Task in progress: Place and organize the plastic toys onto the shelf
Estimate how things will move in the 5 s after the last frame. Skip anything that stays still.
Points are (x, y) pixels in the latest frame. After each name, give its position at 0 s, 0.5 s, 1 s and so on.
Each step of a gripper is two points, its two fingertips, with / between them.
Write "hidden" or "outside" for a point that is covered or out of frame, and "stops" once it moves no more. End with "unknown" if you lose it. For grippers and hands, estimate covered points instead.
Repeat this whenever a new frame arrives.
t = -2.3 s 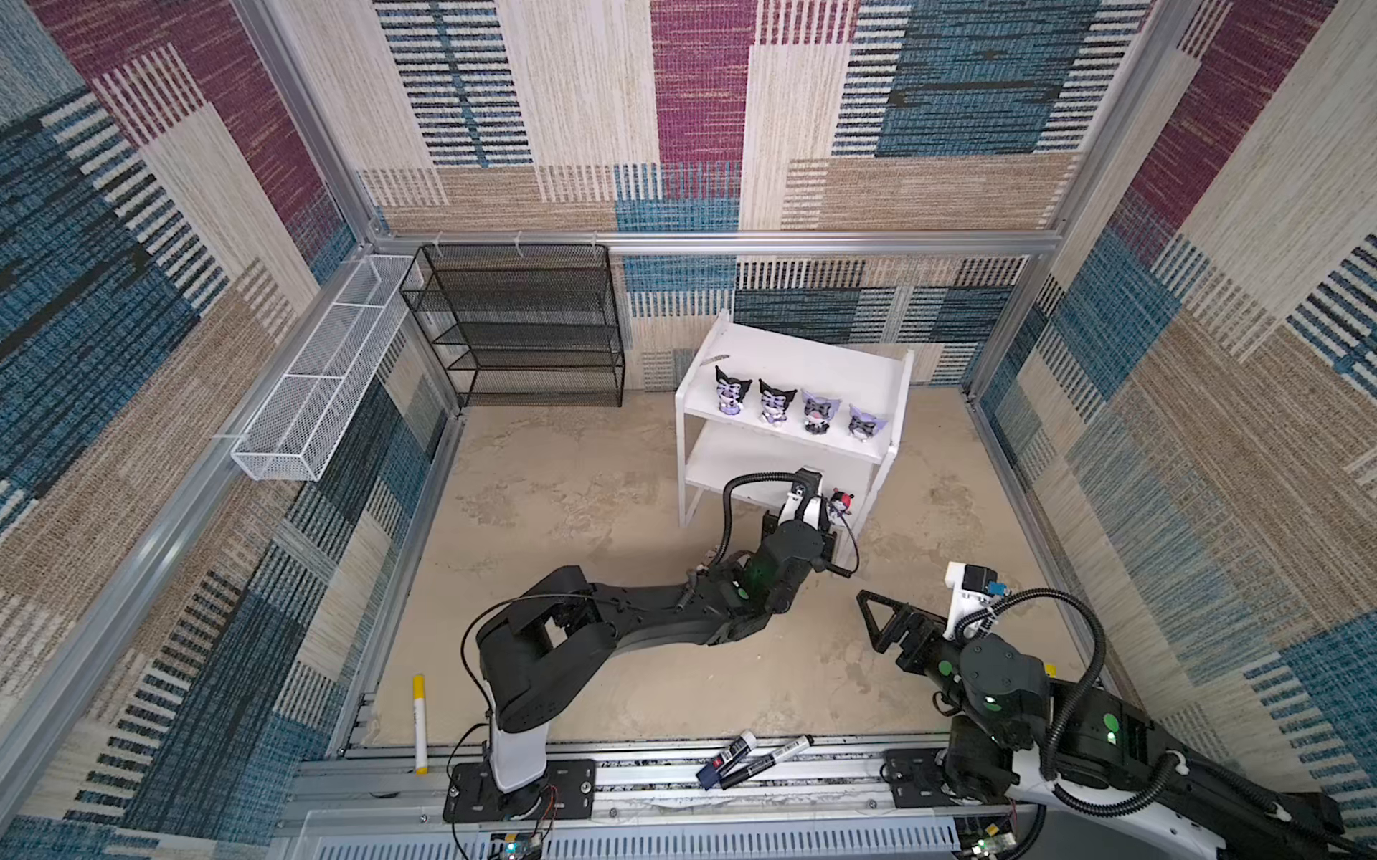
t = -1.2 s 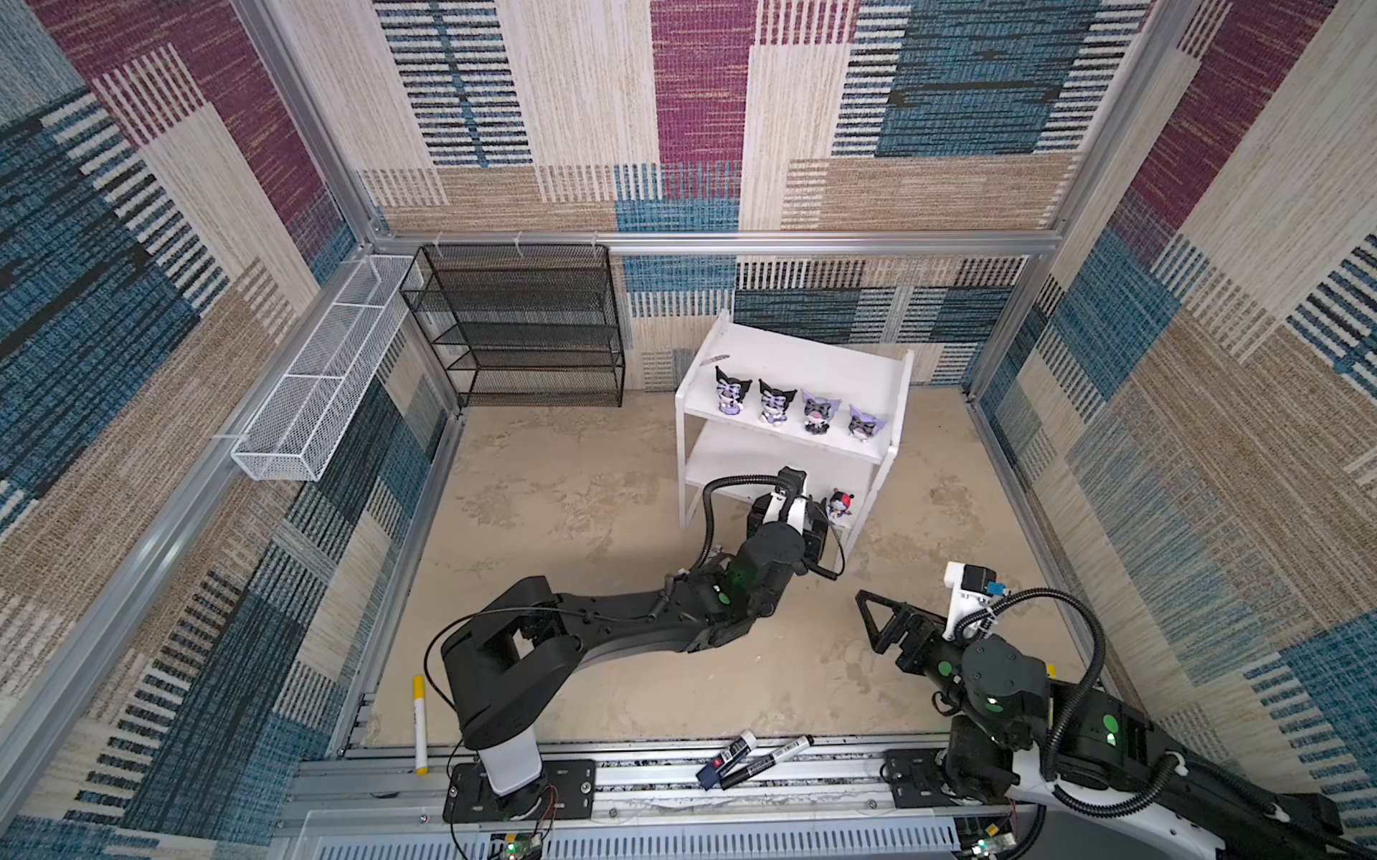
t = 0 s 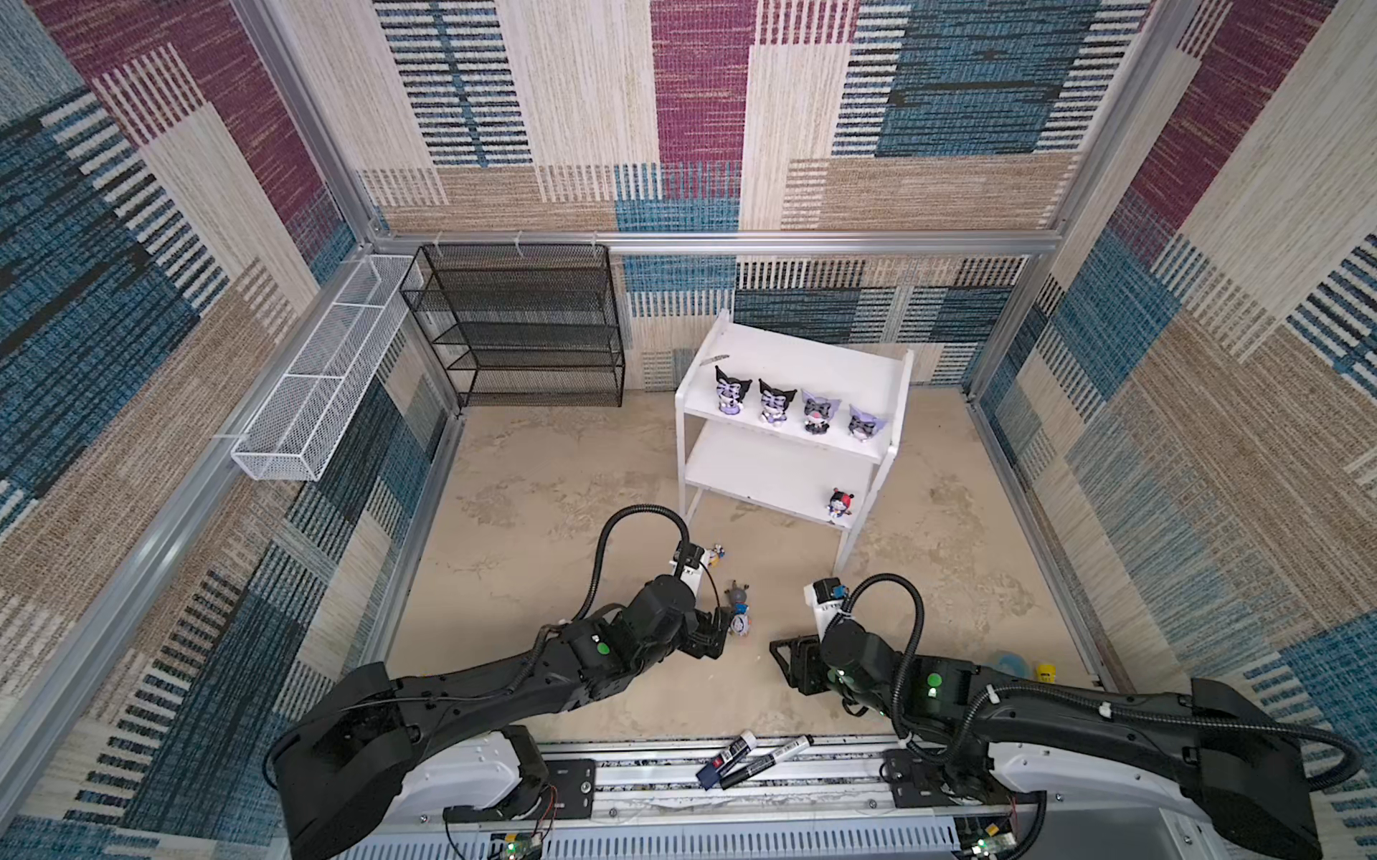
white and pink figurine: (738, 623) hidden hidden hidden hidden hidden hidden hidden hidden (803, 499) (806, 496)
robot's left gripper: (685, 592)/(733, 612) (728, 607)/(763, 623) (740, 635)/(771, 655) (735, 629)/(767, 649) (735, 630)/(760, 653) (748, 626)/(766, 644) (749, 629)/(763, 643) (753, 628)/(762, 637) (762, 571)/(772, 579) (800, 510)/(810, 517) (808, 492)/(817, 499)
robot's right gripper: (771, 647)/(797, 643) (768, 643)/(788, 639) (790, 633)/(811, 630) (797, 634)/(818, 632) (806, 634)/(831, 631) (801, 640)/(840, 637) stops

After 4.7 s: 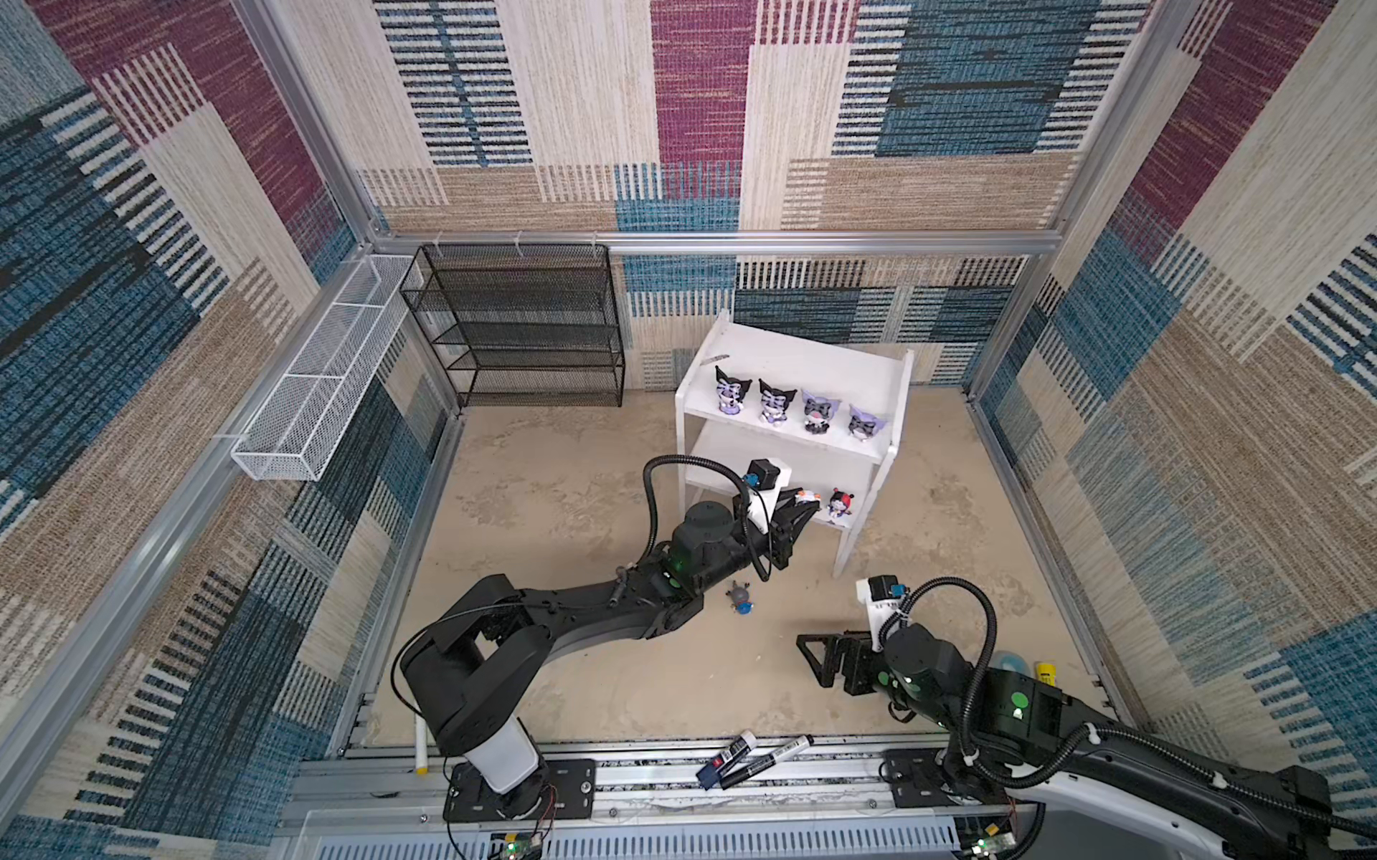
robot's left gripper: (807, 496)/(816, 503) (812, 492)/(821, 499) (813, 494)/(822, 500) (814, 489)/(822, 495) (809, 485)/(824, 497) (790, 475)/(827, 504) (730, 515)/(775, 551) (656, 575)/(703, 607) (622, 591)/(672, 620) stops
robot's right gripper: (799, 641)/(843, 638) (800, 640)/(844, 637) (800, 640)/(844, 636) (800, 639)/(844, 636) (800, 639)/(844, 636) (799, 641)/(843, 637) (774, 651)/(814, 643) (742, 623)/(775, 617) (731, 609)/(764, 603) (716, 602)/(745, 593) (688, 610)/(712, 586)

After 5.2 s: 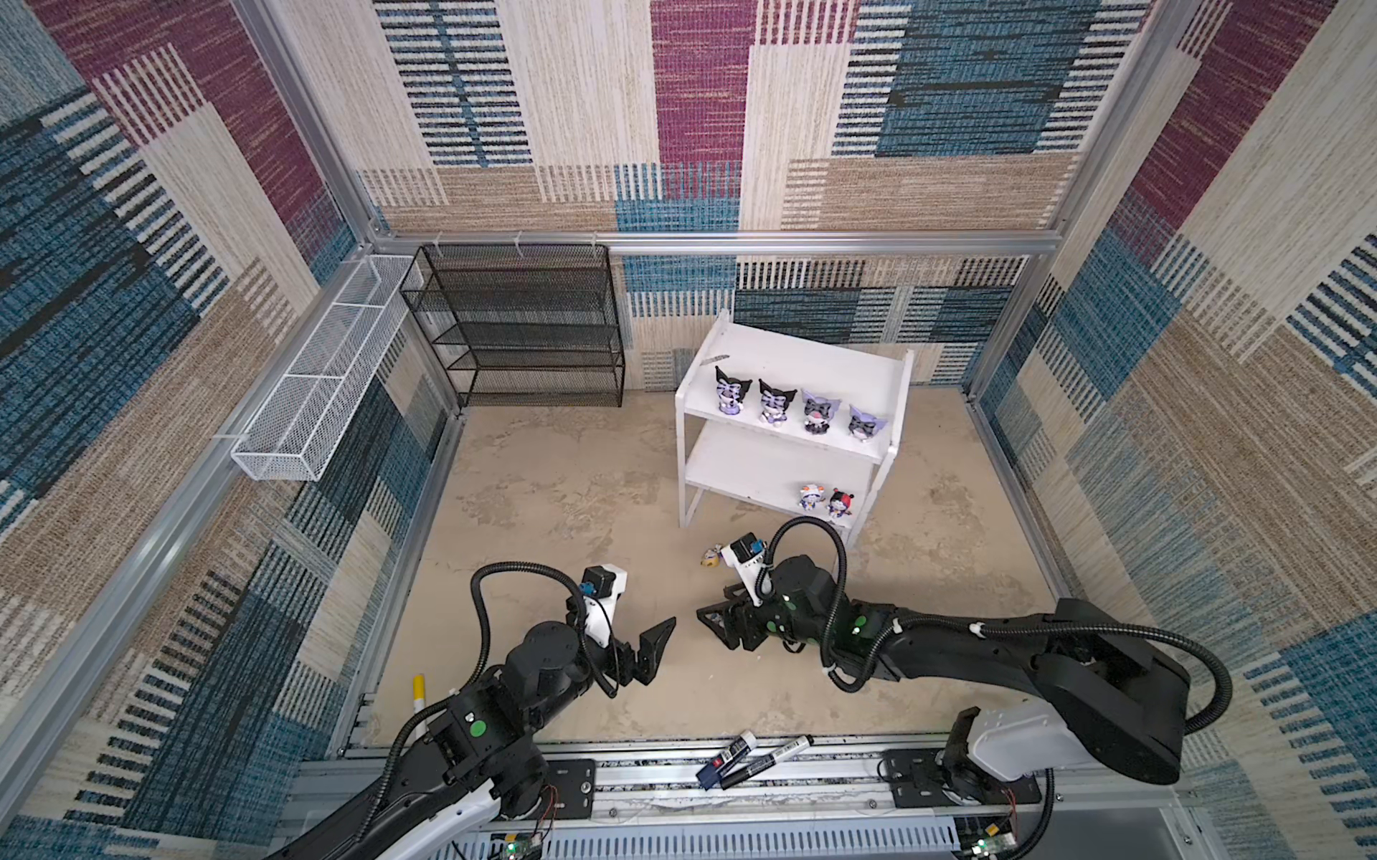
grey and blue figurine: (736, 600) hidden (688, 636) (686, 638) (679, 642) (676, 645) hidden hidden hidden hidden hidden
robot's left gripper: (623, 592)/(673, 620) (618, 593)/(670, 619) (616, 595)/(668, 621) (608, 594)/(661, 619) (594, 604)/(649, 619) (625, 642)/(668, 651) (656, 631)/(692, 640) (667, 633)/(697, 645) (668, 639)/(688, 647) (686, 621)/(700, 626) (738, 540)/(752, 548)
robot's right gripper: (698, 613)/(725, 593) (707, 625)/(735, 611) (671, 660)/(696, 640) (682, 623)/(708, 607) (672, 684)/(691, 660) (699, 664)/(723, 642) (738, 646)/(769, 624) (762, 643)/(793, 619) (769, 646)/(801, 621) (774, 645)/(808, 622) (813, 612)/(856, 608)

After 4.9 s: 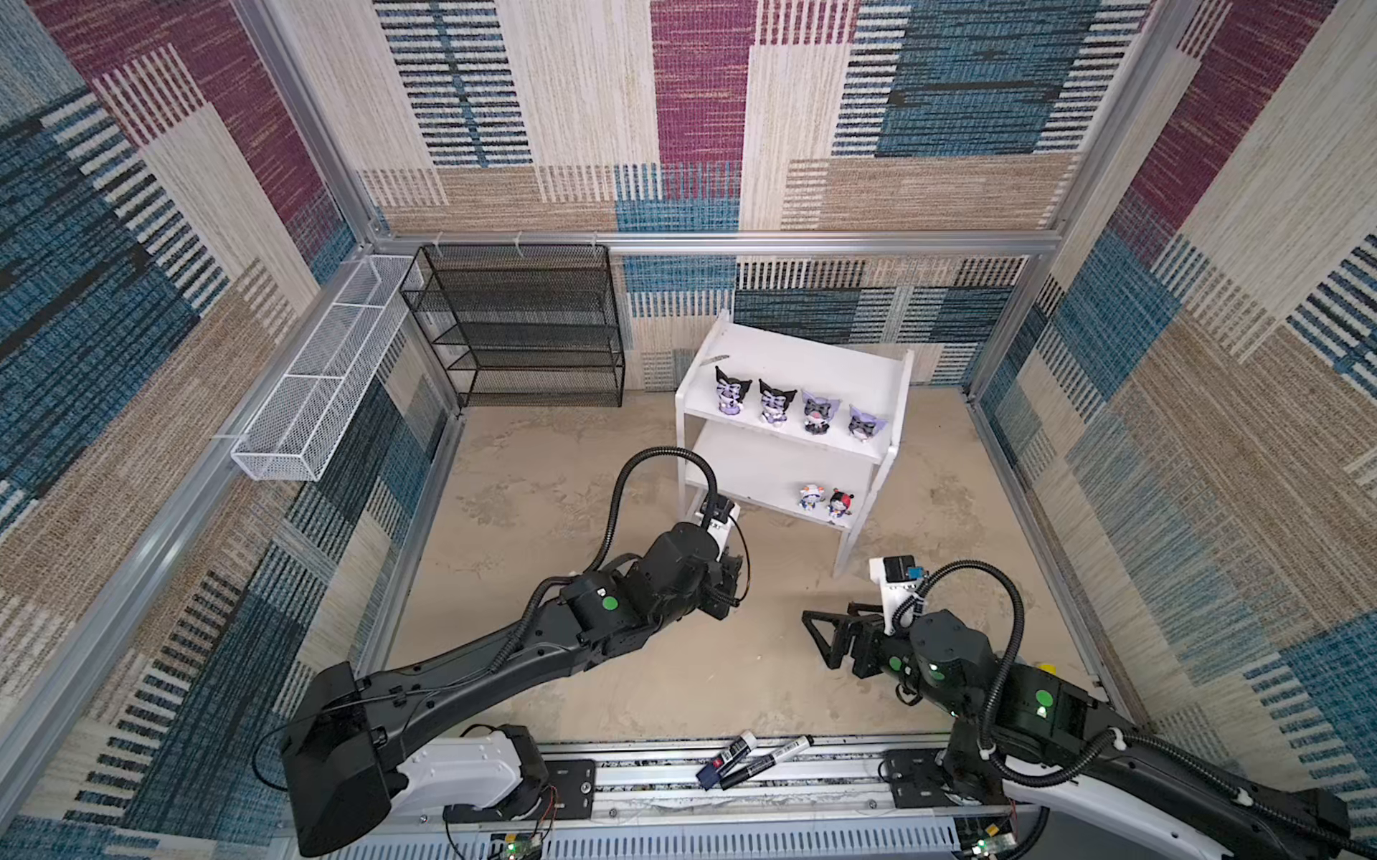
robot's left gripper: (726, 557)/(740, 564) (774, 497)/(787, 507) (782, 484)/(793, 494) (777, 479)/(787, 489) (774, 475)/(784, 485) (772, 470)/(789, 486) (758, 455)/(790, 485) (709, 532)/(743, 565) (676, 566)/(715, 585) (686, 563)/(725, 578) (698, 551)/(725, 560)
robot's right gripper: (804, 616)/(847, 609) (822, 606)/(865, 606) (825, 606)/(867, 606) (824, 607)/(866, 607) (823, 609)/(864, 608) (822, 610)/(864, 608) (817, 613)/(860, 610) (785, 627)/(831, 616) (757, 637)/(796, 625) (760, 623)/(796, 611) (771, 626)/(807, 615)

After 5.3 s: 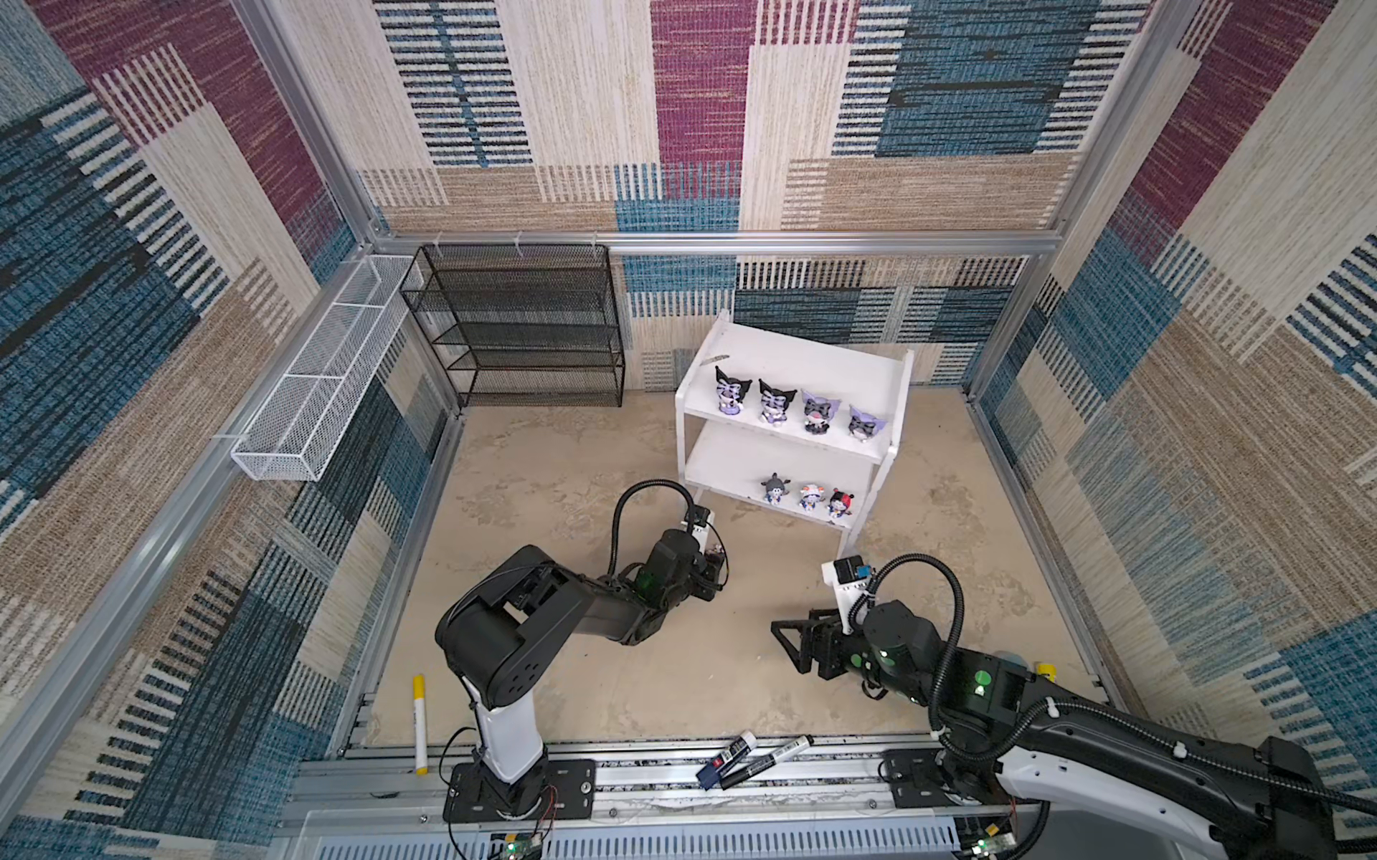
small yellow and purple figurine: (712, 559) (708, 583) (721, 647) (716, 672) (712, 687) (711, 708) (712, 720) hidden hidden hidden hidden
robot's left gripper: (702, 550)/(724, 558) (700, 561)/(713, 566) (713, 642)/(724, 654) (673, 642)/(702, 666) (659, 651)/(690, 672) (657, 655)/(688, 676) (654, 657)/(686, 676) (644, 649)/(675, 668) (638, 647)/(669, 666) (637, 649)/(669, 668) (676, 677)/(708, 693)
robot's right gripper: (773, 627)/(809, 616) (776, 631)/(812, 620) (756, 638)/(789, 627) (742, 655)/(762, 646) (716, 661)/(733, 648) (713, 698)/(729, 682) (724, 716)/(749, 684) (715, 731)/(741, 689) (691, 703)/(706, 676) (697, 700)/(721, 663) (745, 694)/(780, 664)

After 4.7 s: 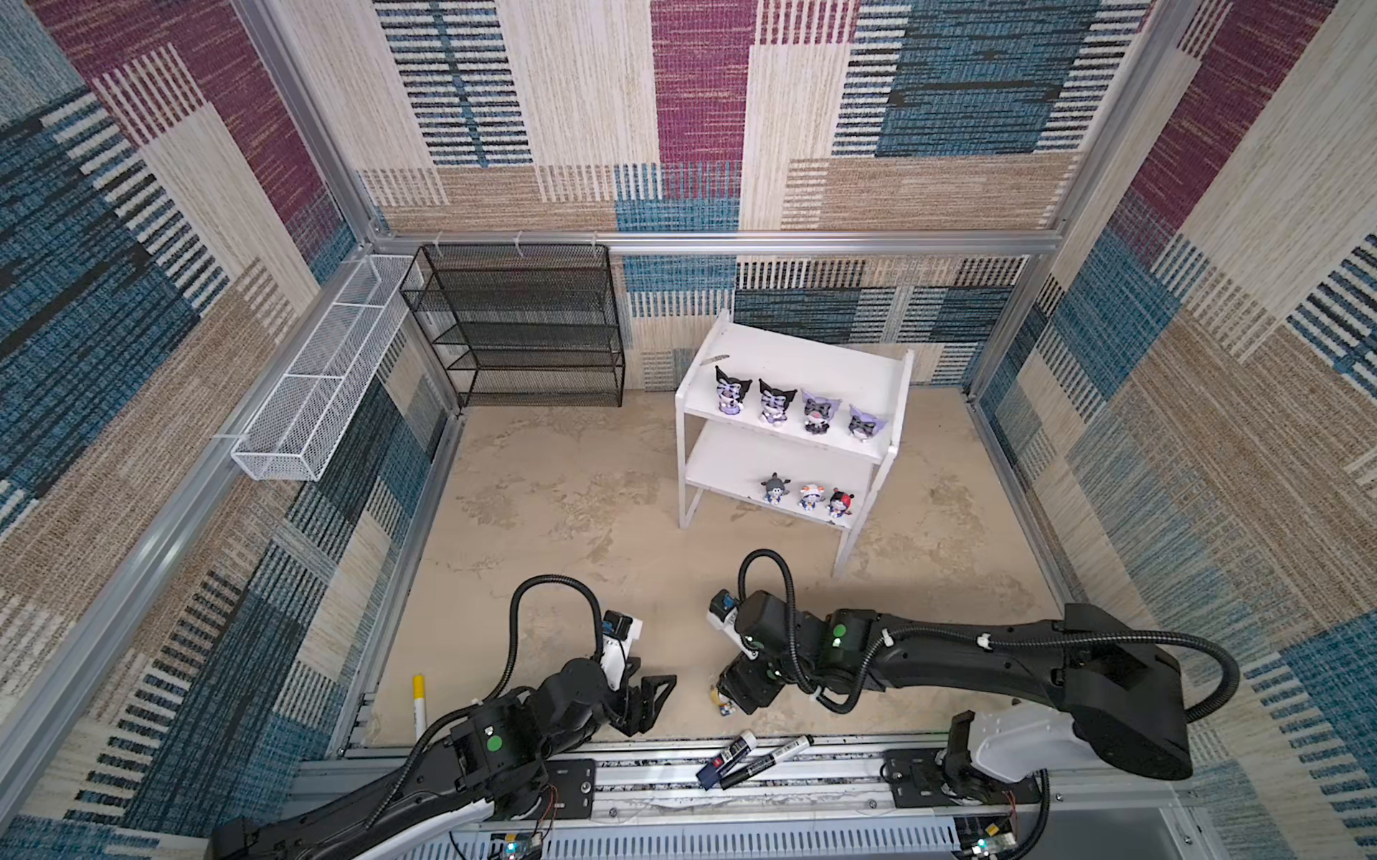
robot's left gripper: (642, 663)/(675, 680) (701, 686)/(731, 700) (720, 687)/(743, 689) (694, 695)/(727, 696) (703, 702)/(733, 702) (716, 700)/(731, 699) (716, 590)/(733, 597) (718, 517)/(732, 527) (740, 483)/(751, 494) (738, 474)/(748, 484) (738, 469)/(749, 479)
robot's right gripper: (719, 689)/(750, 655) (751, 691)/(789, 663) (768, 671)/(809, 652) (768, 672)/(808, 652) (766, 672)/(805, 651) (766, 675)/(804, 654) (771, 661)/(810, 642) (781, 641)/(822, 626) (791, 631)/(830, 618) stops

